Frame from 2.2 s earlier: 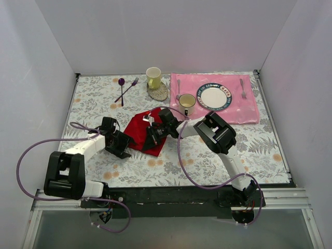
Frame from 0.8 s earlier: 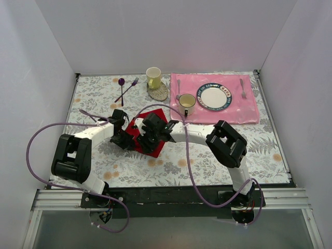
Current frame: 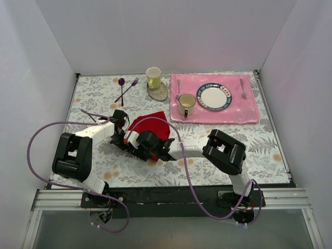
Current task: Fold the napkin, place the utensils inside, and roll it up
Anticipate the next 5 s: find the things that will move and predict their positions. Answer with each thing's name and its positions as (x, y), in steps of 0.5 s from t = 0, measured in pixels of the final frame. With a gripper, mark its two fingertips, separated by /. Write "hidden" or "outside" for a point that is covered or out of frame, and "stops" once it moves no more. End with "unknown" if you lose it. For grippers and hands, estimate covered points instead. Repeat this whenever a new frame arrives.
robot's left gripper: (134, 152)/(135, 151) (134, 152)/(135, 151) (130, 149)/(138, 140) (130, 146)/(138, 137) (134, 149)/(141, 140) (130, 152)/(139, 144) (129, 146)/(131, 145) (123, 145)/(135, 137) (133, 154)/(142, 142) (135, 149)/(138, 145) (136, 146)/(137, 145)
robot's right gripper: (138, 154)/(142, 145) (137, 152)/(139, 148) (139, 150)/(139, 150) (142, 149)/(142, 149) (145, 150)/(145, 150) (145, 150)/(145, 150) (145, 150)/(145, 150) (144, 149)/(144, 149) (144, 149)/(144, 149) stops

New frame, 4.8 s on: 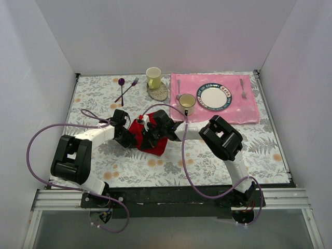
red napkin: (149, 134) (150, 134) (150, 135) (151, 136) (150, 136) (150, 136) (151, 136) (151, 138) (152, 140) stops
robot's left gripper: (136, 146)/(137, 145) (137, 148)/(138, 146) (137, 149)/(138, 148) (136, 150)/(137, 149) (136, 150)/(137, 149) (137, 150)/(137, 149) (137, 150)/(138, 149) (135, 153)/(140, 147) (134, 155)/(140, 145) (133, 155)/(139, 145) (127, 143)/(134, 133)
robot's right gripper: (141, 148)/(141, 148) (142, 151)/(144, 146) (144, 153)/(149, 146) (144, 152)/(146, 148) (141, 151)/(147, 141) (143, 149)/(148, 139) (143, 151)/(148, 139) (143, 153)/(147, 142) (143, 152)/(146, 146) (143, 153)/(144, 151) (146, 150)/(147, 149)

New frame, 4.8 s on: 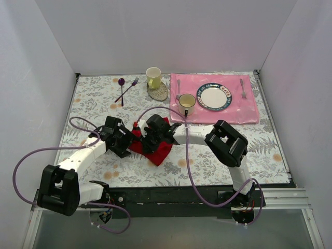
robot's left gripper: (130, 152)/(138, 141) (137, 143)/(139, 141) (144, 143)/(145, 142) (146, 144)/(146, 144) (146, 145)/(147, 145) (146, 146)/(147, 145) (146, 146)/(147, 146) (138, 141)/(143, 136) (135, 150)/(142, 143) (139, 148)/(144, 143) (143, 149)/(145, 148)
robot's right gripper: (144, 152)/(145, 150) (147, 150)/(147, 149) (147, 149)/(148, 149) (148, 149)/(149, 147) (151, 152)/(158, 142) (150, 155)/(155, 144) (150, 154)/(154, 148) (152, 151)/(153, 150) (151, 153)/(151, 152) stops

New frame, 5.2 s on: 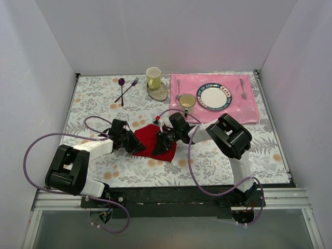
robot's left gripper: (144, 149)/(146, 148) (147, 147)/(148, 146) (147, 147)/(148, 146) (147, 147)/(148, 147) (147, 148)/(148, 147) (140, 144)/(144, 141) (137, 140)/(142, 137) (134, 148)/(141, 143) (132, 157)/(137, 151) (133, 152)/(134, 151) (126, 145)/(134, 138)
robot's right gripper: (153, 154)/(153, 154) (154, 151)/(160, 145) (154, 153)/(159, 142) (159, 158)/(163, 148) (156, 157)/(159, 148) (153, 151)/(153, 150) (150, 152)/(150, 152) (153, 157)/(153, 157) (153, 156)/(153, 156) (153, 156)/(153, 156) (149, 155)/(149, 155)

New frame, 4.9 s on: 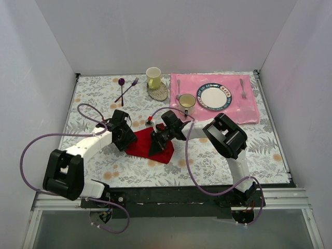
robot's left gripper: (128, 147)/(135, 141) (128, 154)/(135, 144) (132, 156)/(138, 146) (132, 155)/(137, 146) (135, 154)/(139, 146) (137, 150)/(138, 148) (140, 150)/(141, 148) (140, 150)/(141, 149) (140, 151)/(141, 149) (132, 151)/(142, 140) (133, 148)/(144, 136)
robot's right gripper: (149, 156)/(149, 156) (145, 155)/(145, 155) (145, 154)/(145, 154) (143, 154)/(143, 154) (143, 154)/(143, 154) (143, 151)/(143, 151) (149, 152)/(156, 146) (146, 158)/(153, 149) (148, 155)/(149, 153) (150, 158)/(150, 158) (149, 159)/(149, 159)

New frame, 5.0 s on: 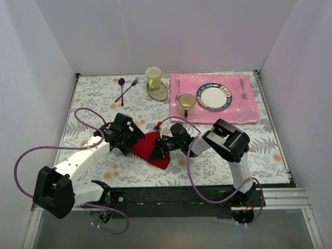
robot's left gripper: (133, 149)/(145, 137) (133, 161)/(142, 150) (137, 158)/(142, 151) (141, 153)/(143, 151) (140, 154)/(142, 152) (139, 155)/(141, 153) (139, 155)/(141, 153) (139, 156)/(141, 153) (131, 154)/(140, 142) (129, 152)/(139, 140) (130, 158)/(139, 146)
robot's right gripper: (148, 159)/(148, 159) (150, 159)/(150, 159) (150, 159)/(150, 159) (148, 158)/(149, 158) (152, 153)/(160, 146) (148, 163)/(153, 154) (146, 165)/(150, 157) (147, 162)/(149, 159) (145, 160)/(146, 158) (143, 157)/(144, 157) (146, 156)/(147, 156)

